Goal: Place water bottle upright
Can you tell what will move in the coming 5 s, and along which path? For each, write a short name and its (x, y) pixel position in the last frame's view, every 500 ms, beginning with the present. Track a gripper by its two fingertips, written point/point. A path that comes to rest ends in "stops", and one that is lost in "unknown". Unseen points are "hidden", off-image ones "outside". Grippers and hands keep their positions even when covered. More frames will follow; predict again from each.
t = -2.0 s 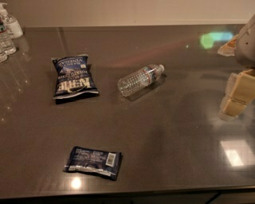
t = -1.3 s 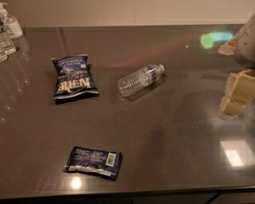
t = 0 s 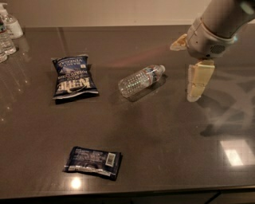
clear plastic water bottle: (141, 80) (141, 80) (141, 80) (141, 80) (141, 80) (141, 81) (141, 81) (140, 78) (141, 76) (144, 69) (147, 63)
robot gripper with tan fingers: (192, 99)/(171, 48) (181, 93)/(154, 49) (171, 87)/(140, 49) (166, 86)/(136, 51) (165, 87)/(133, 55) (162, 90)/(135, 64) (152, 88)/(138, 73) (150, 84)/(138, 71) (151, 81)/(139, 67) (156, 73)/(142, 59) (159, 66)/(143, 51)

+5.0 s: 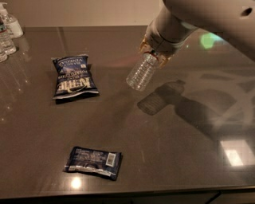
clear plastic water bottle: (147, 63) (147, 61) (147, 60) (150, 59) (153, 59) (149, 59) (147, 59) (147, 61) (147, 62) (150, 65) (150, 69)
robot gripper with tan fingers: (159, 66)/(143, 51) (154, 59)/(145, 49) (139, 52)/(156, 49) (142, 51)/(157, 48) (145, 50)/(158, 47) (140, 53)/(154, 49) (138, 54)/(152, 49) (137, 56)/(151, 50) (137, 59)/(151, 53) (139, 64)/(154, 56) (139, 69)/(155, 59)

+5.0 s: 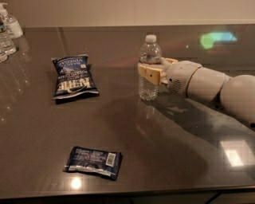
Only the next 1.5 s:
clear plastic water bottle: (150, 69) (150, 71) (149, 73) (148, 75)
robot gripper with tan fingers: (139, 69)/(155, 59) (140, 72)/(156, 62) (136, 78)/(161, 62) (131, 86)/(168, 61)

